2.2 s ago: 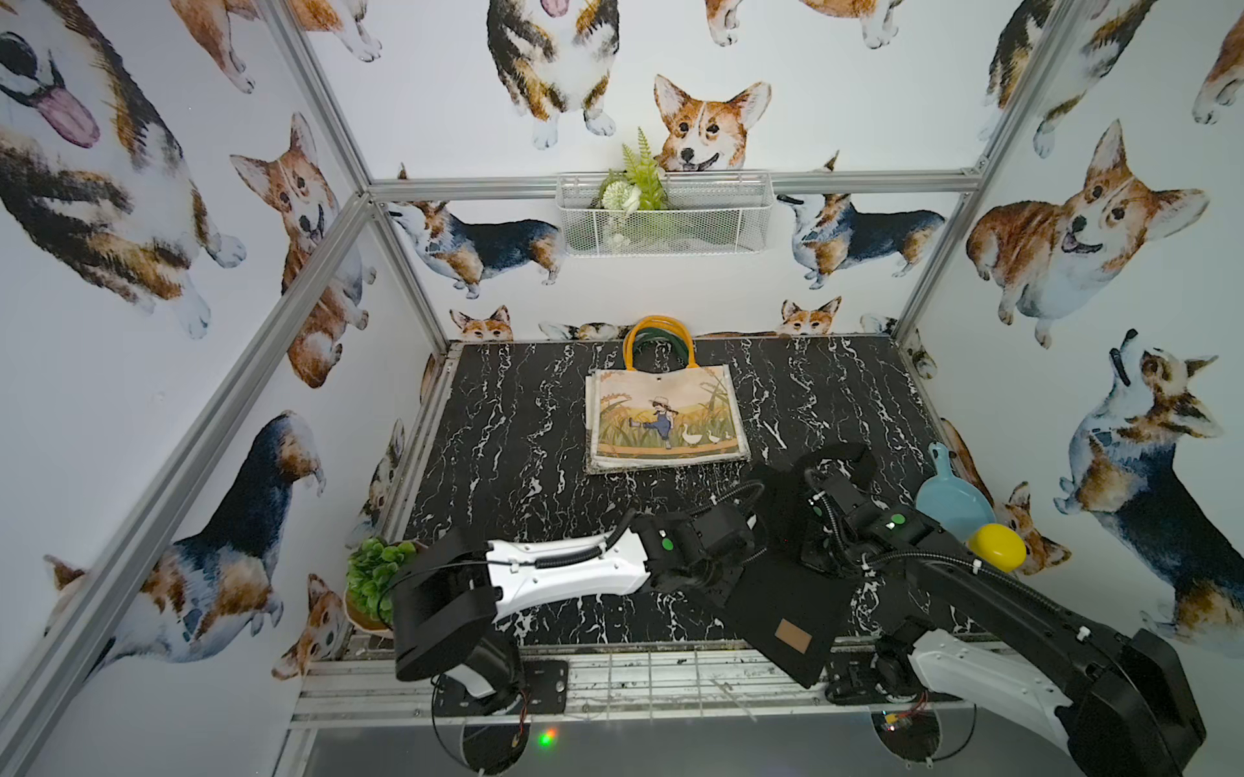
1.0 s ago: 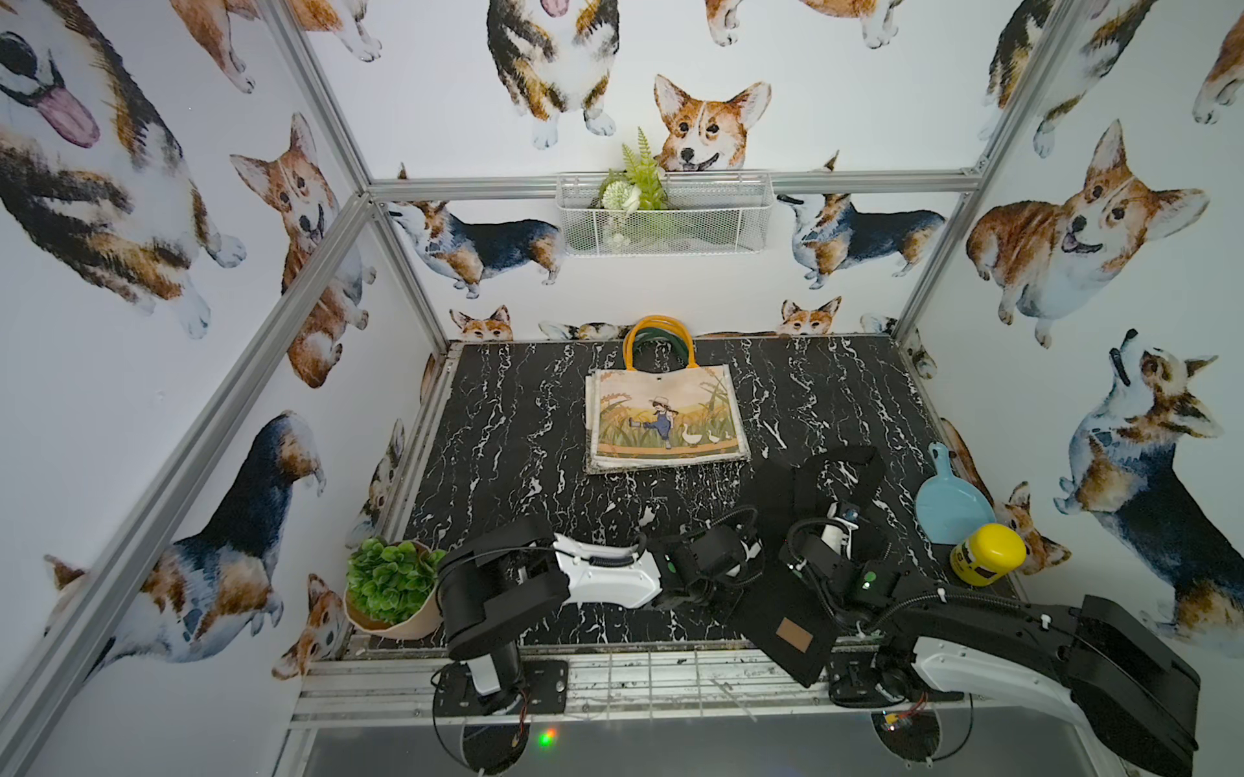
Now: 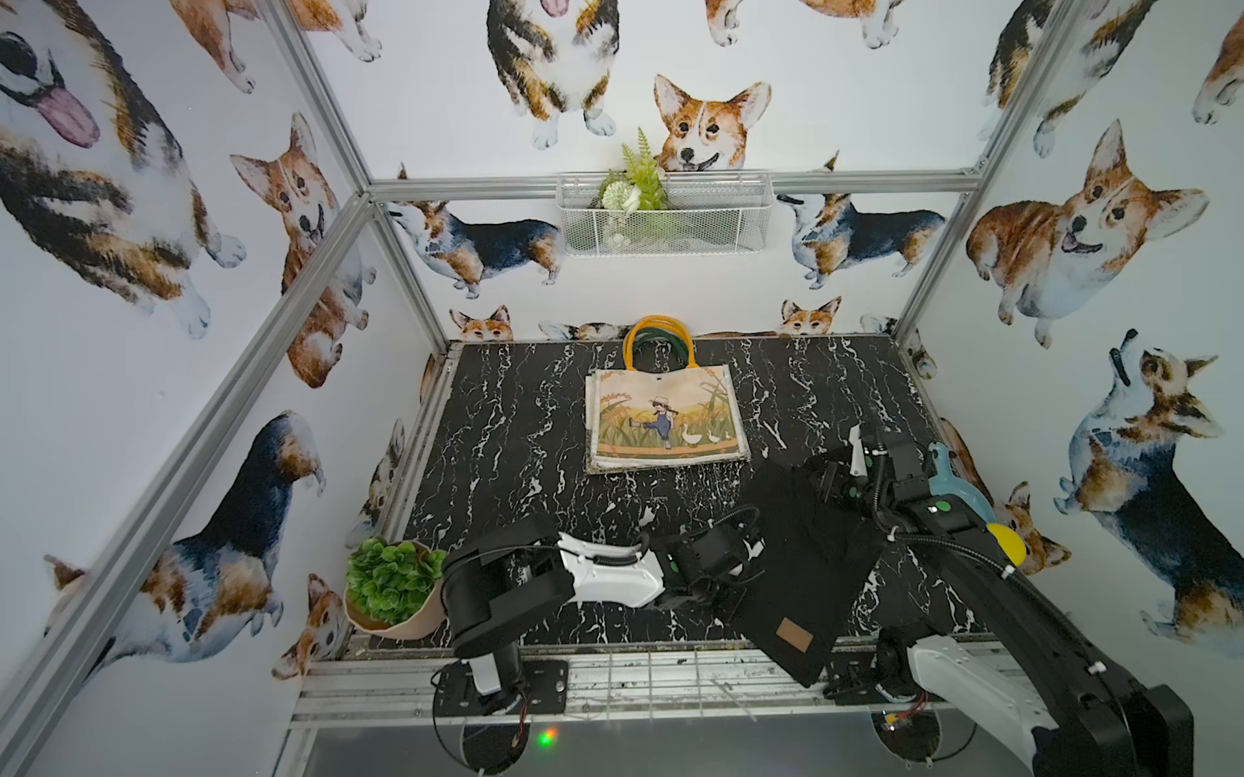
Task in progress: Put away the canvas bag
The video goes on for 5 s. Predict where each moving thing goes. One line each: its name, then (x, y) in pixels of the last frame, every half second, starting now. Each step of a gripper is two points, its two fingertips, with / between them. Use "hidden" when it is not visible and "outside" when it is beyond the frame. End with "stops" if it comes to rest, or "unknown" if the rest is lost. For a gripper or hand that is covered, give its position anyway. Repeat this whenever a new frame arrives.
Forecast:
robot's right gripper: (812, 477)/(831, 484) (795, 534)/(817, 535) (802, 546)/(821, 548) (793, 541)/(815, 540) (805, 538)/(817, 538) (809, 492)/(810, 492) (847, 455)/(848, 456) (836, 436)/(854, 444) (771, 472)/(782, 474) (805, 472)/(815, 474) (876, 476)/(884, 480)

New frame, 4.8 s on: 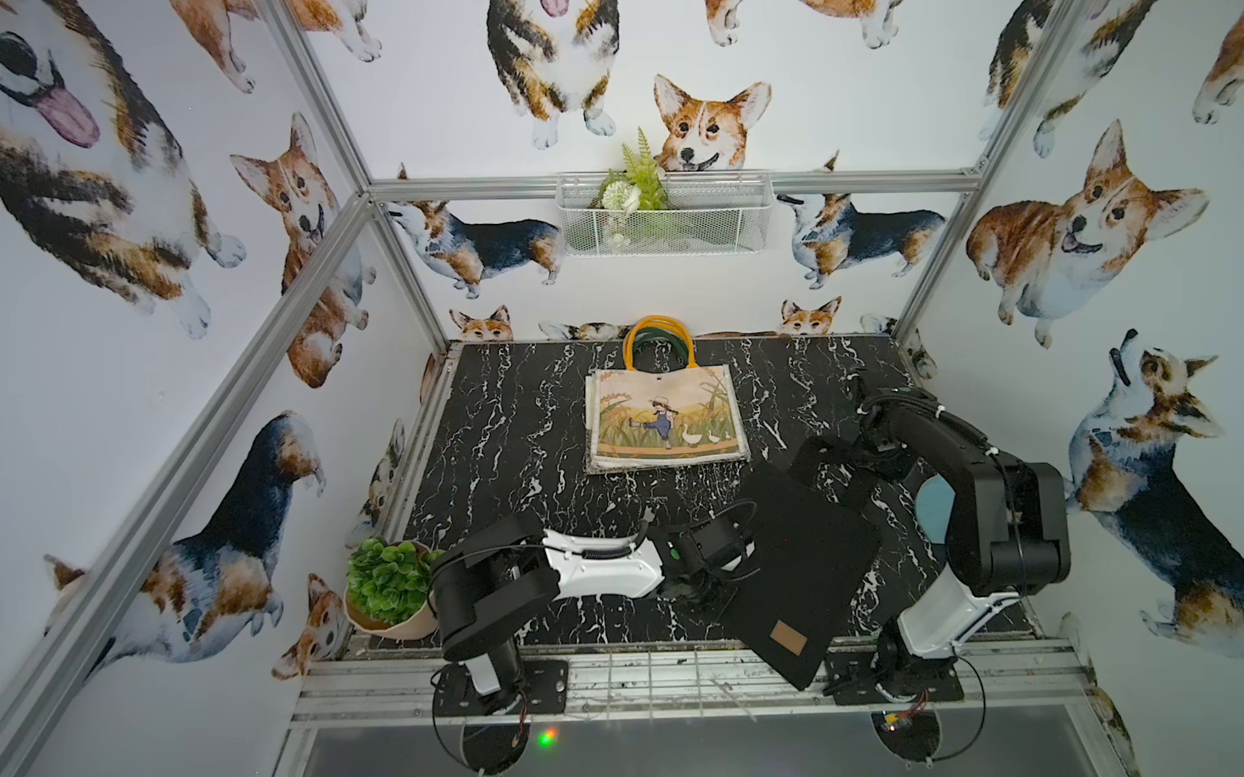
black canvas bag: (787, 559) (787, 559) (787, 559) (787, 559) (787, 559) (788, 559) (783, 546) (780, 538) (781, 520) (754, 437) (691, 354)
robot's left gripper: (723, 602)/(723, 602) (709, 579)/(721, 588) (665, 548)/(685, 556) (686, 541)/(706, 546) (696, 540)/(715, 543) (702, 545)/(719, 547) (713, 541)/(728, 542) (724, 551)/(725, 551) (739, 534)/(741, 534) (704, 437)/(705, 437) (650, 368)/(652, 367)
robot's right gripper: (878, 472)/(889, 477) (835, 493)/(846, 498) (822, 576)/(838, 585) (815, 567)/(862, 603) (816, 586)/(863, 624) (820, 583)/(861, 626) (796, 527)/(822, 565) (801, 548)/(818, 572) (827, 568)/(830, 572) (798, 445)/(800, 446) (725, 357)/(726, 358)

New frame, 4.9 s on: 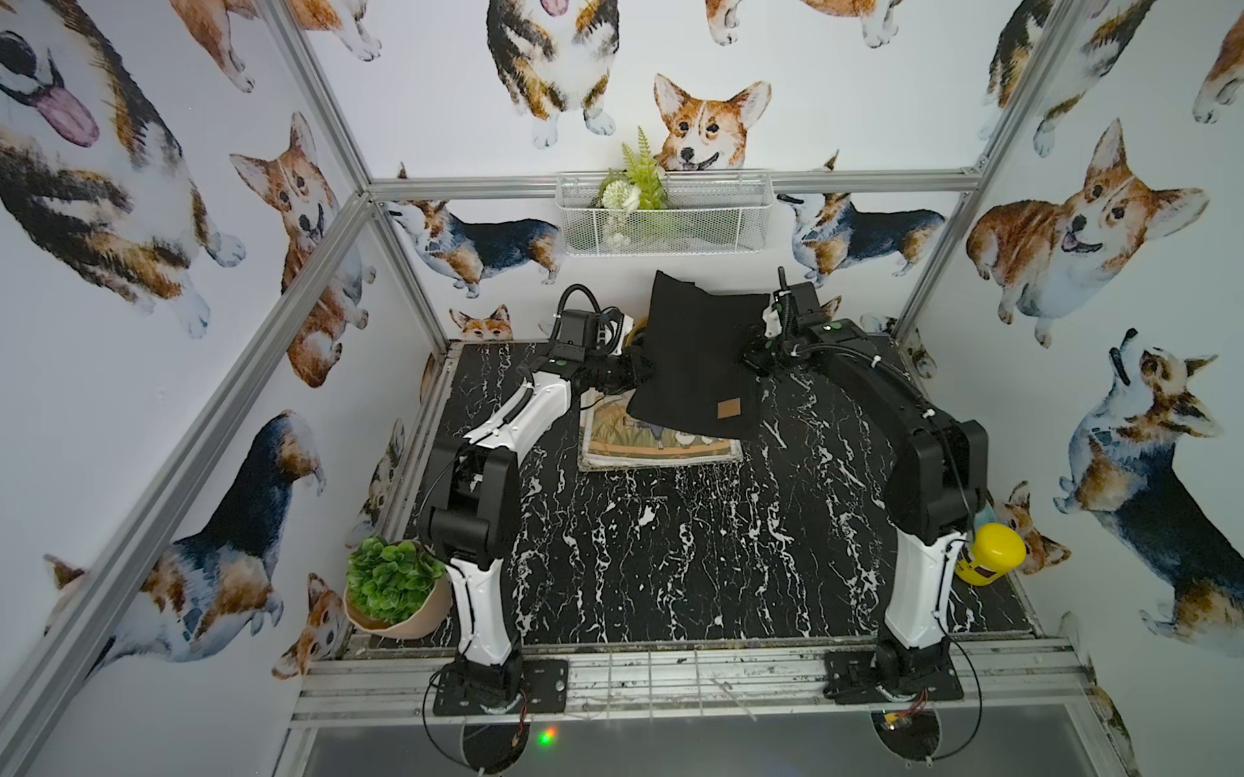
black canvas bag: (698, 357) (665, 342) (653, 385) (655, 400) (651, 425) (659, 466) (676, 508) stops
printed tote bag with yellow handles: (659, 408) (659, 408) (657, 412) (655, 423) (649, 443) (657, 484) (673, 519) stops
robot's left gripper: (660, 373)/(661, 372) (624, 354)/(625, 353) (618, 402)/(620, 401) (617, 423)/(618, 423) (610, 451)/(612, 450) (611, 495)/(613, 494) (627, 539)/(629, 539) (618, 537)/(620, 536) (586, 544)/(610, 536) (598, 539)/(617, 533) (613, 530)/(625, 525)
robot's right gripper: (736, 361)/(737, 362) (698, 343)/(699, 344) (690, 387)/(691, 388) (692, 405)/(693, 406) (691, 432)/(691, 433) (698, 473)/(699, 474) (719, 514)/(720, 515) (714, 514)/(715, 515) (714, 506)/(752, 526) (757, 519)/(782, 532) (754, 528)/(770, 537)

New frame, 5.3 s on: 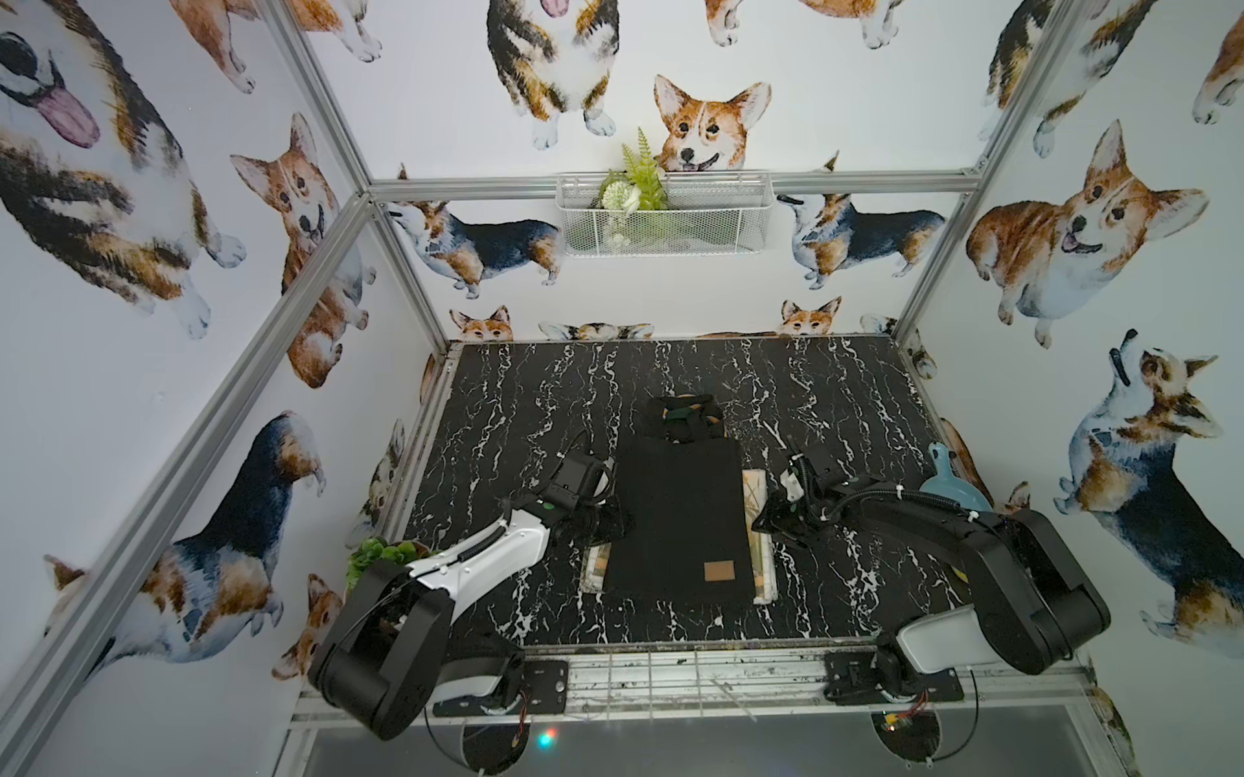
black canvas bag: (678, 511) (678, 511) (678, 511) (678, 511) (692, 526) (705, 551) (703, 546) (698, 521) (696, 503) stops
printed tote bag with yellow handles: (680, 523) (680, 523) (680, 523) (680, 523) (694, 538) (705, 563) (703, 559) (699, 534) (697, 515) stops
robot's left gripper: (621, 528)/(634, 523) (615, 518)/(634, 512) (579, 522)/(618, 513) (593, 542)/(631, 534) (607, 561)/(644, 559) (609, 584)/(650, 584) (605, 578)/(645, 576) (604, 543)/(639, 536) (602, 517)/(637, 509) (600, 470)/(633, 462) (642, 392)/(670, 384)
robot's right gripper: (752, 526)/(768, 535) (750, 522)/(772, 534) (738, 512)/(771, 521) (734, 535)/(765, 542) (740, 553)/(768, 556) (759, 563)/(796, 568) (762, 567)/(797, 574) (747, 533)/(780, 540) (745, 492)/(780, 501) (748, 459)/(779, 467) (714, 401)/(740, 411)

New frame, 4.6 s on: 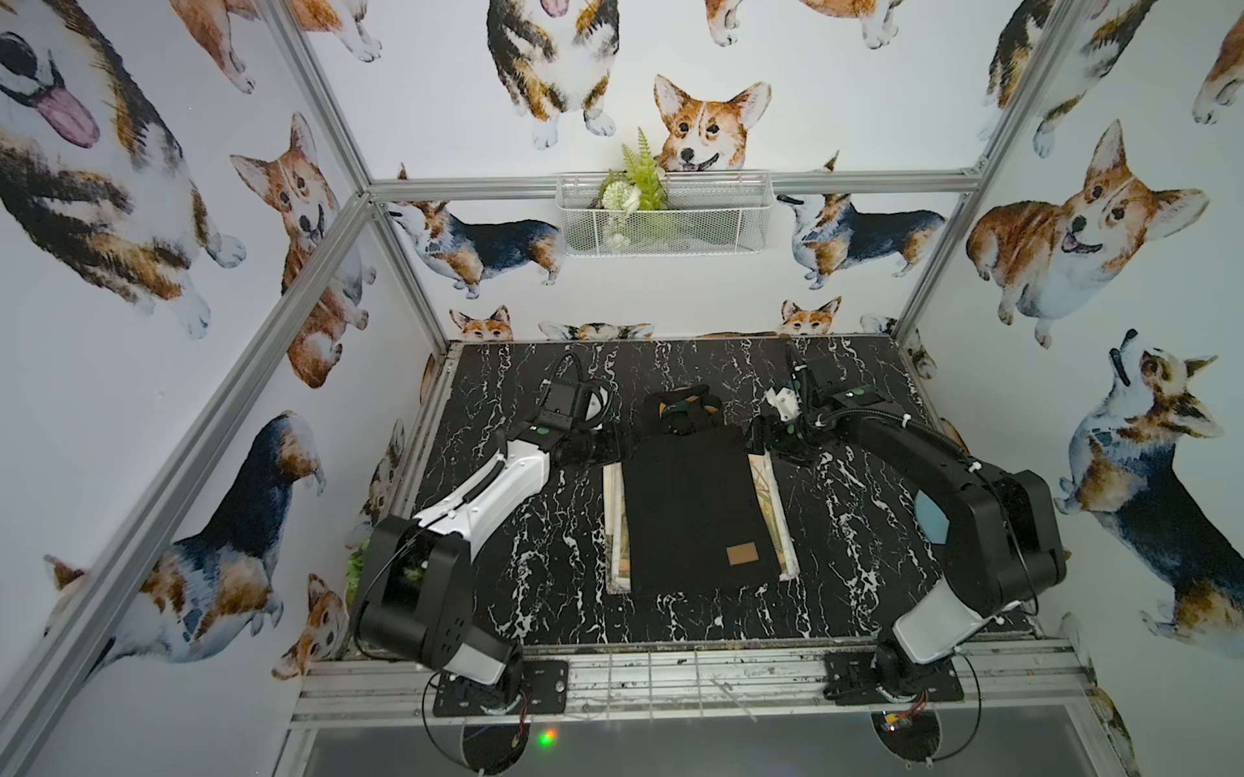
robot's left gripper: (609, 454)/(641, 445) (646, 388)/(673, 380) (669, 387)/(687, 380) (664, 402)/(682, 403) (668, 381)/(689, 387) (684, 366)/(697, 383) (677, 389)/(684, 403) (675, 390)/(675, 390) (671, 358)/(679, 369) (646, 374)/(662, 384) (606, 488)/(640, 490)
robot's right gripper: (741, 447)/(770, 456) (710, 397)/(734, 407) (698, 389)/(716, 397) (711, 395)/(727, 403) (741, 411)/(757, 420) (752, 441)/(768, 450) (754, 462)/(771, 472) (754, 470)/(770, 480) (753, 471)/(768, 481) (744, 483)/(763, 493) (753, 512)/(795, 524)

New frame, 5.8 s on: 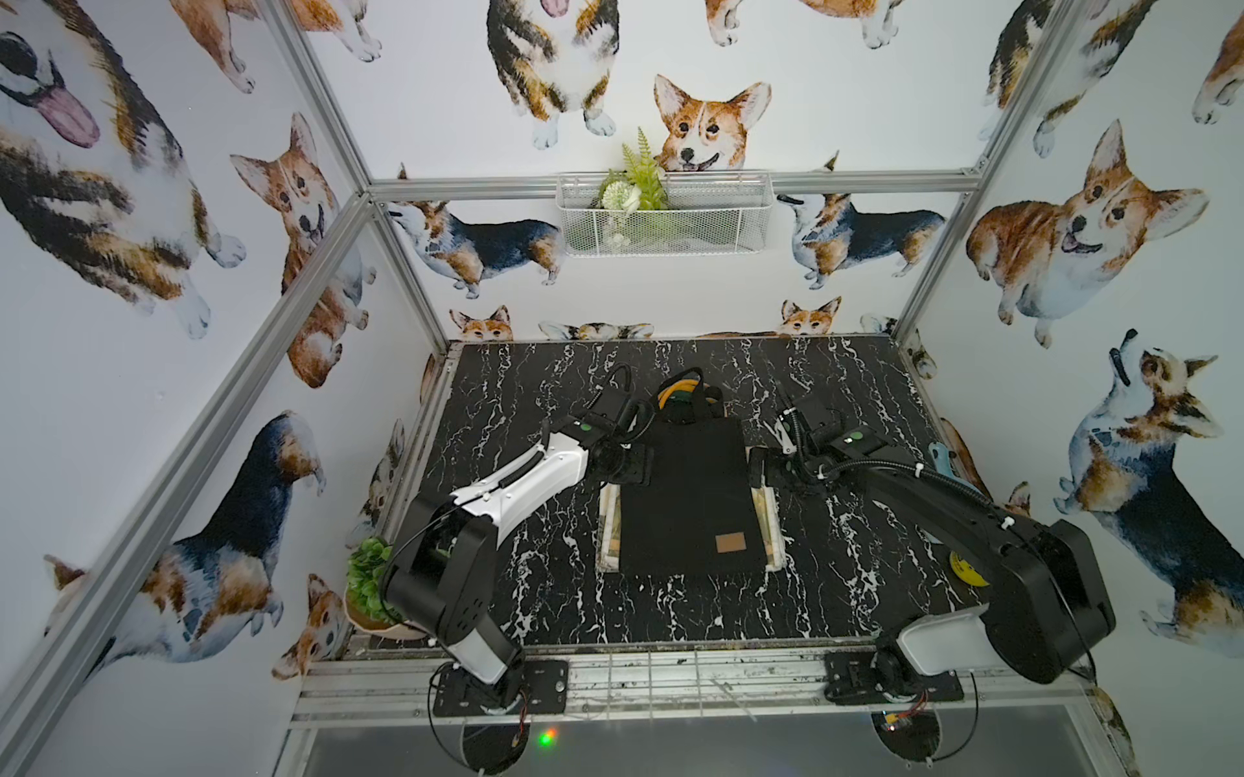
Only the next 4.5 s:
robot's left gripper: (614, 473)/(648, 474) (625, 455)/(654, 453) (632, 452)/(657, 450) (640, 442)/(664, 439) (653, 440)/(665, 438) (657, 436)/(670, 434) (640, 431)/(665, 428) (611, 479)/(643, 478) (604, 484)/(636, 491) (604, 499)/(638, 505)
robot's right gripper: (746, 475)/(792, 482) (727, 467)/(757, 476) (726, 468)/(747, 476) (730, 458)/(751, 466) (739, 463)/(747, 466) (747, 466)/(754, 469) (755, 467)/(775, 476) (754, 506)/(788, 517) (740, 511)/(775, 522) (736, 505)/(770, 515)

